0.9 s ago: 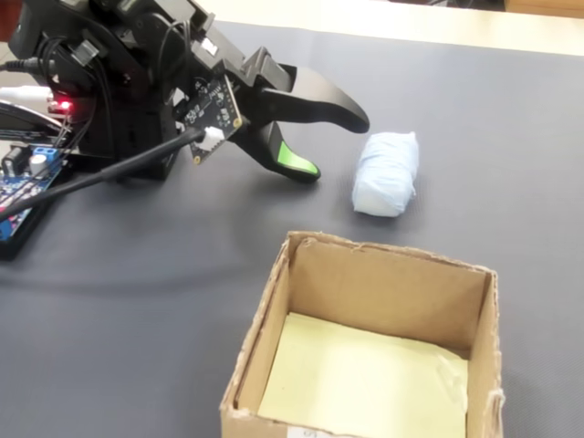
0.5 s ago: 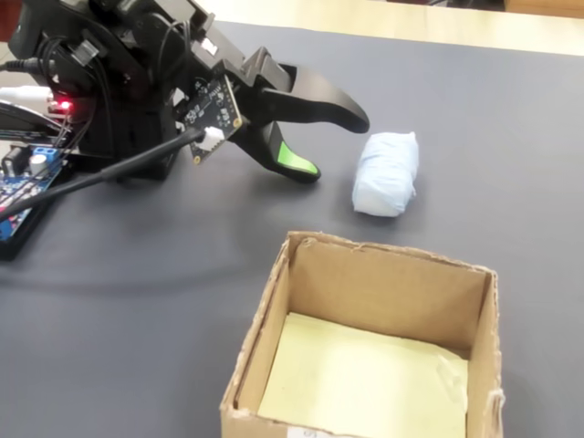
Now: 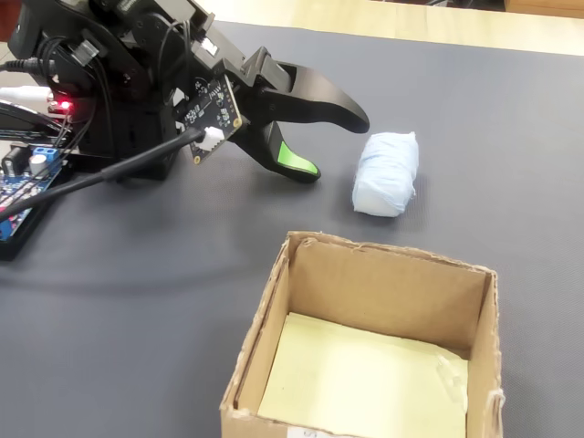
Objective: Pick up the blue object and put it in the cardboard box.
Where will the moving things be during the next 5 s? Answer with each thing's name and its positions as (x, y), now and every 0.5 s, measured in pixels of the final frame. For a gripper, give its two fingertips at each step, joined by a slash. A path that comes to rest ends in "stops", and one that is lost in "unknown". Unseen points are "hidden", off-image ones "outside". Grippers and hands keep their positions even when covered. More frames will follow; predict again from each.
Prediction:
light blue yarn spool: (386, 174) (386, 174) (386, 174) (388, 175) (387, 175) (409, 170) (419, 116) (394, 143) (382, 234) (369, 336) (357, 369)
gripper: (358, 152)/(322, 176) (358, 152)/(322, 176) (373, 141)/(336, 166) (418, 128)/(371, 144) (417, 178)/(369, 178) (431, 174)/(403, 179) (465, 113)/(437, 132) (431, 156)/(410, 173) (421, 273)/(401, 275) (428, 296)/(392, 297) (551, 87)/(494, 139)

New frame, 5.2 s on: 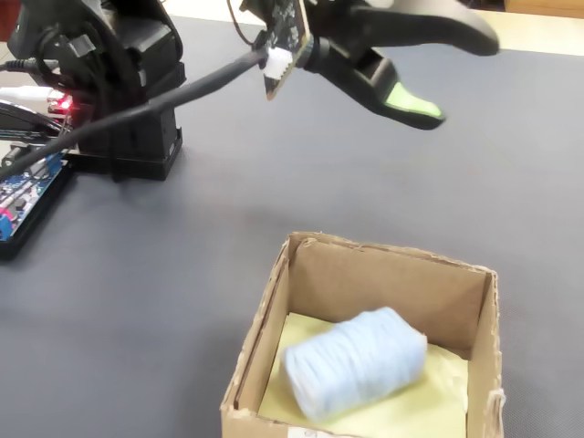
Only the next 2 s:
gripper: (513, 64)/(464, 113) (397, 123)/(361, 153) (363, 150)/(328, 174) (358, 155)/(323, 178) (358, 155)/(323, 178)

